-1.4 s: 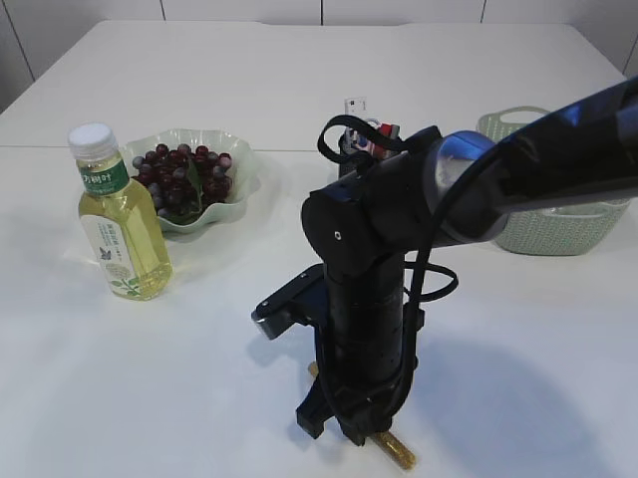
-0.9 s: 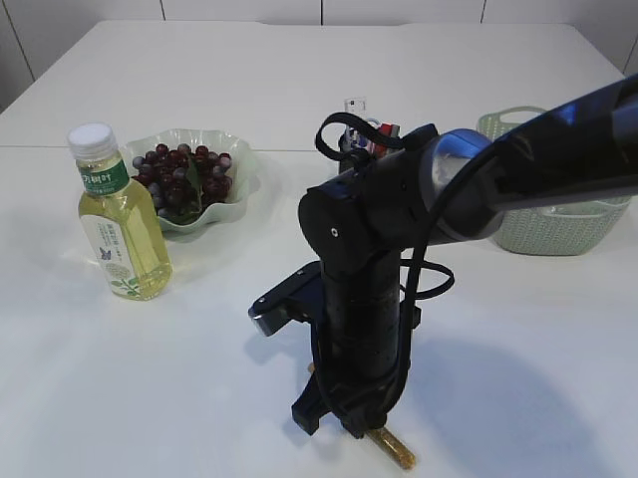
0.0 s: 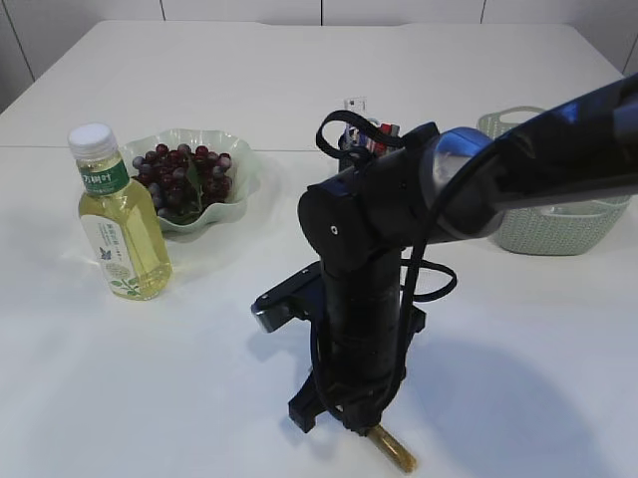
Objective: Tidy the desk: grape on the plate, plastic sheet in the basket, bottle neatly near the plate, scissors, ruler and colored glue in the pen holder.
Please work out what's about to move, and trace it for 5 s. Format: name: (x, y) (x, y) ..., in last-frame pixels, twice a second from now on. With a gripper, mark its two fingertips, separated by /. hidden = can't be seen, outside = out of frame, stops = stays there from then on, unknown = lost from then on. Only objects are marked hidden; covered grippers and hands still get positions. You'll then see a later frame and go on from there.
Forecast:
gold glitter glue pen: (362, 415) (360, 345) (373, 276) (374, 103) (376, 56) (367, 74) (364, 87) (360, 129) (355, 161) stops
robot's right gripper: (356, 432)/(364, 423) (329, 334)/(338, 326) (371, 308)/(380, 299) (386, 116)/(397, 112) (372, 63)/(382, 59) (357, 87)/(365, 85) (357, 96)/(365, 93) (358, 98)/(378, 92) (371, 94)/(403, 86) (436, 27)/(477, 21) (520, 26)/(566, 16)

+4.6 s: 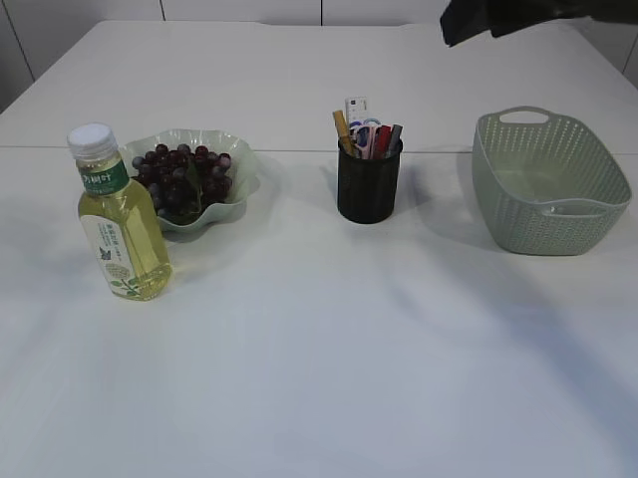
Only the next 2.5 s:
robot's right gripper: (445, 31)/(487, 24) (535, 28)/(582, 17) outside outside stops

